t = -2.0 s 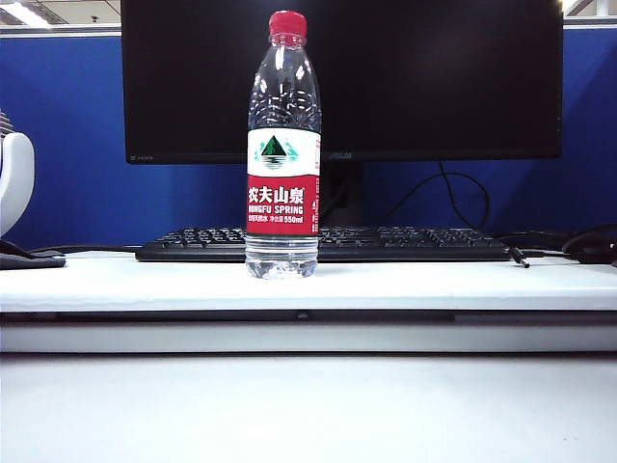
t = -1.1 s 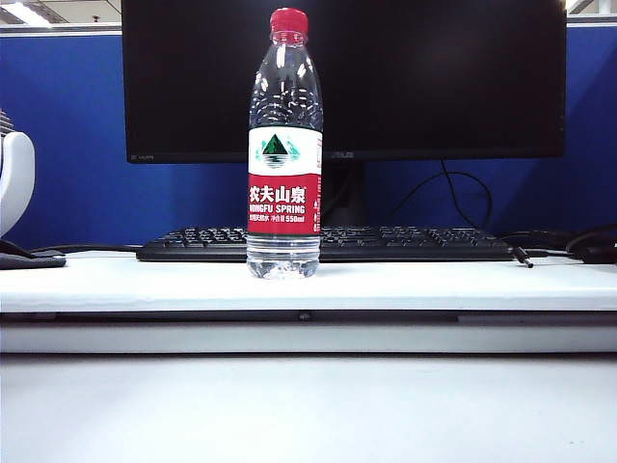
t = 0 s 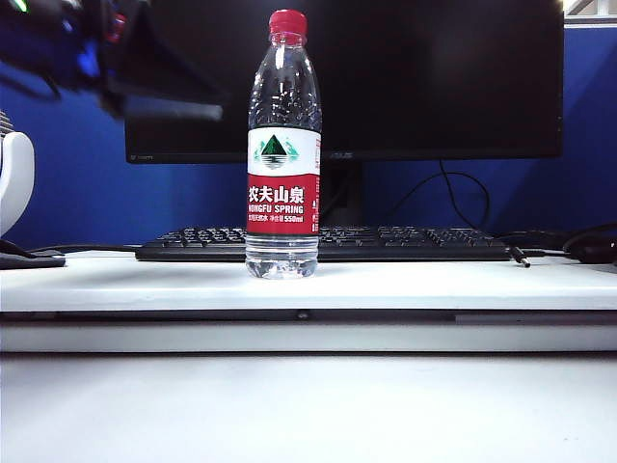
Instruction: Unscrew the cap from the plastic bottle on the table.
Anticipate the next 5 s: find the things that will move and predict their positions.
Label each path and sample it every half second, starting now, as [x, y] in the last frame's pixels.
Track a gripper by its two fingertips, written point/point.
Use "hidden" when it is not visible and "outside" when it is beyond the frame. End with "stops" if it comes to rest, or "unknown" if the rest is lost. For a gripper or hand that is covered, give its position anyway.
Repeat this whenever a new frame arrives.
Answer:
clear plastic water bottle: [283, 154] [284, 154] [288, 152] [312, 149] [315, 150] [312, 152] [311, 152] stops
red bottle cap: [287, 22] [288, 21] [292, 18] [315, 8] [318, 12] [314, 17] [314, 17] [314, 18] [314, 18] [315, 18] [304, 17]
robot's left gripper: [215, 109]/[222, 95] [229, 155]/[244, 134] [280, 172]/[295, 151] [335, 196]/[359, 184] [333, 185]/[358, 177] [334, 184]/[355, 178] stops
robot's right gripper: outside outside outside outside/[434, 5] outside/[438, 9] outside/[381, 11] outside/[354, 14] [284, 18]/[337, 35] [282, 18]/[327, 34] [288, 20]/[323, 32] [267, 18]/[301, 31]

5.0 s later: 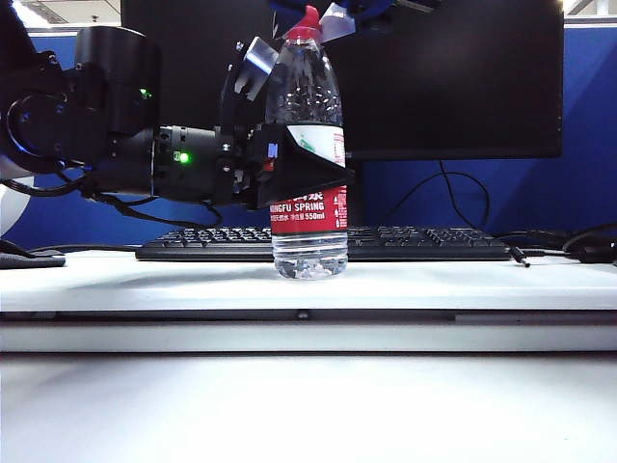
red bottle cap: [303, 17] [327, 19] [320, 14] [314, 15] [312, 15] [312, 15] [312, 15] [314, 18] [328, 15] [327, 12] [322, 14]
robot's right gripper: [266, 18]/[300, 30] [289, 21]/[314, 41] [277, 10]/[307, 42] outside/[333, 4] outside/[349, 5] outside/[339, 15] [288, 2]/[325, 15] [285, 7]/[314, 22] outside/[329, 20] outside/[325, 15] outside

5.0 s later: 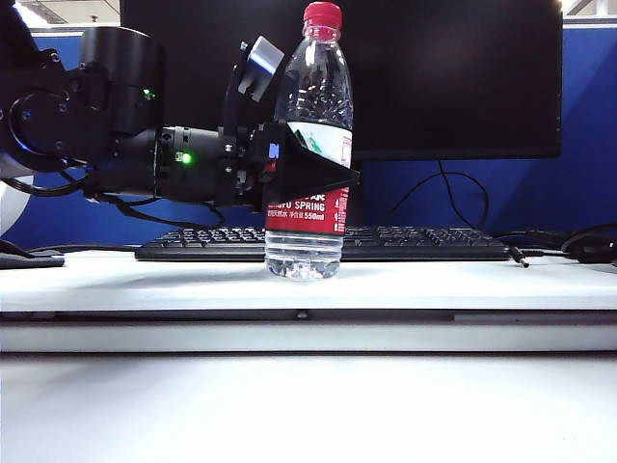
clear plastic water bottle: [311, 150] [315, 150] [332, 148] [335, 148] [335, 148] [332, 149] [329, 149] [333, 148] stops
red bottle cap: [322, 14] [325, 13] [340, 8] [341, 7] [339, 8] [333, 11] [326, 12] [337, 7] stops
robot's left gripper: [336, 186]/[356, 179] [338, 186]/[358, 177] [360, 186]/[381, 178] stops
robot's right gripper: outside outside outside outside/[357, 3] [313, 2]/[348, 9] [311, 7]/[343, 20] [296, 3]/[323, 21] outside/[326, 12] outside/[332, 2] outside/[339, 7] outside

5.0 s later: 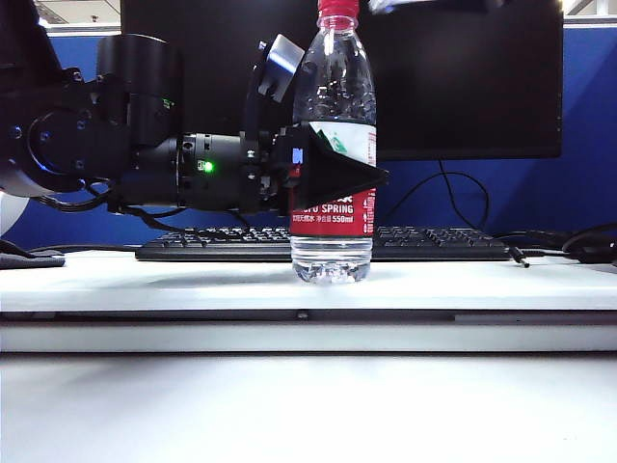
red bottle cap: [338, 5] [338, 5] [338, 5] [337, 6] [336, 6] [333, 9] [332, 11] [326, 10] [333, 8] stops
robot's right gripper: outside outside outside outside outside outside [338, 1]/[358, 8] outside/[388, 12] outside outside/[347, 6] outside

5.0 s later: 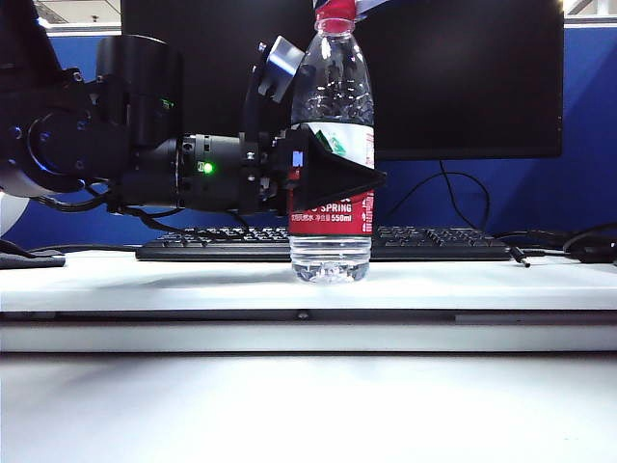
robot's right gripper: outside outside/[340, 9] outside/[344, 1] outside/[345, 3] outside outside outside outside outside/[351, 3] outside/[345, 1] outside

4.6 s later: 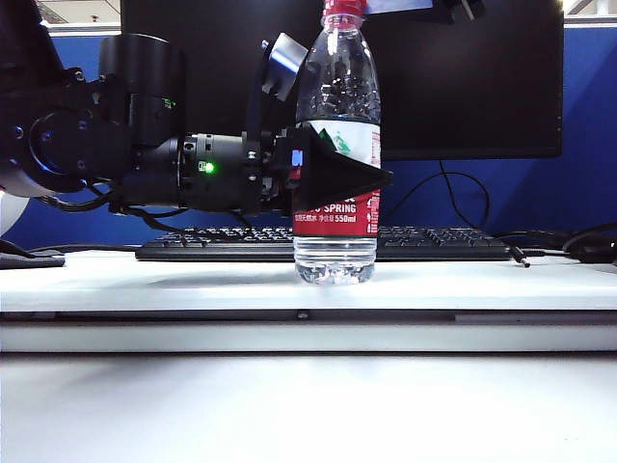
red bottle cap: [344, 2] hidden hidden [20, 234] hidden hidden hidden hidden hidden hidden hidden
robot's left gripper: [369, 187]/[389, 179] [368, 187]/[388, 179] [369, 187]/[388, 180] [365, 189]/[386, 181] [348, 192]/[374, 186] [341, 208]/[379, 201] [339, 188]/[382, 174] [339, 121]/[378, 93] [321, 64]/[362, 29] outside outside
robot's right gripper: outside/[346, 0] outside outside outside outside outside outside outside outside outside outside

